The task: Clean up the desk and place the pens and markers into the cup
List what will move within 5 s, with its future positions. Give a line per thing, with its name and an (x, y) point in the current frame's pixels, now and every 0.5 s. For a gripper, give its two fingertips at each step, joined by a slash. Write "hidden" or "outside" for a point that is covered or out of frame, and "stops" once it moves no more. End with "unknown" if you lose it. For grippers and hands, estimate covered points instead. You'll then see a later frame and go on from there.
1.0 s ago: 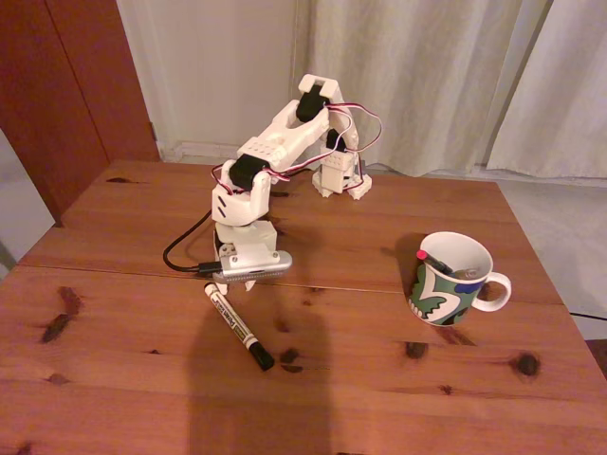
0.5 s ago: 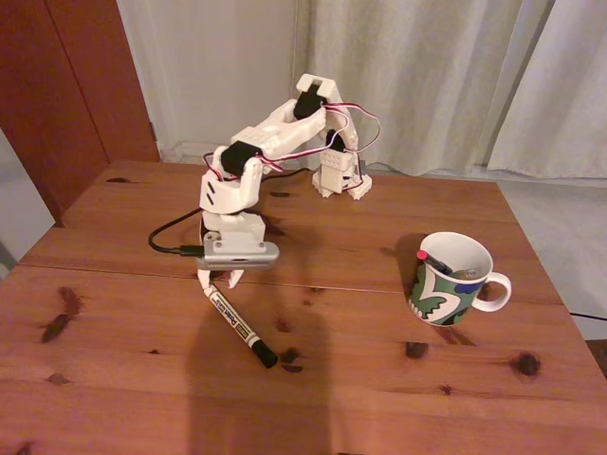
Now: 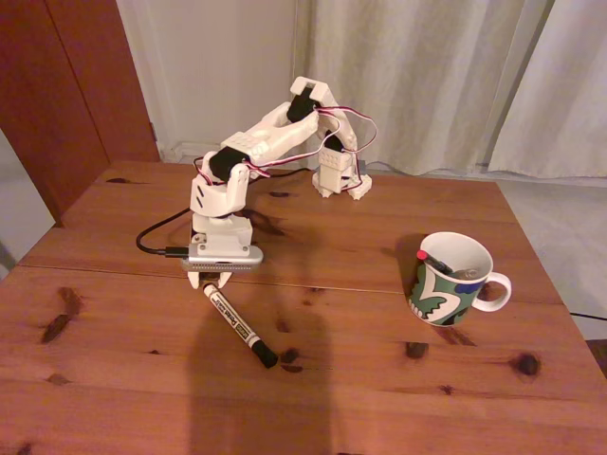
white marker with black cap: (241, 325) (241, 325) (239, 327) (233, 331) (244, 318) (284, 277) (352, 234) (424, 214) (469, 203) (480, 217) (484, 236)
gripper: (217, 290)/(203, 287) (234, 303)/(219, 302) (238, 309)/(223, 308) (231, 309)/(225, 308) (236, 306)/(230, 305) (291, 263)/(285, 262) (360, 230)/(353, 229) (426, 219)/(417, 221) (468, 219)/(460, 221) (490, 231)/(483, 234) (480, 240)/(474, 242)

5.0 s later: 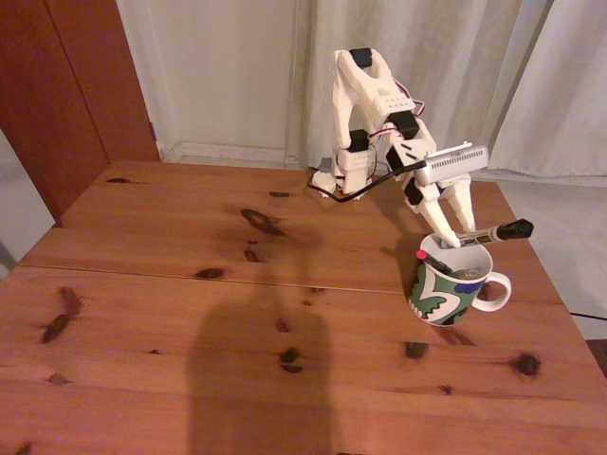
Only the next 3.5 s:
white marker with black cap: (484, 236) (463, 253) (445, 266) stops
gripper: (480, 240)/(474, 242) (471, 243)/(464, 246) (466, 244)/(455, 248) (447, 221)/(447, 221) (387, 222)/(387, 222) (355, 231)/(355, 231) (352, 228)/(351, 228) (341, 226)/(341, 226)

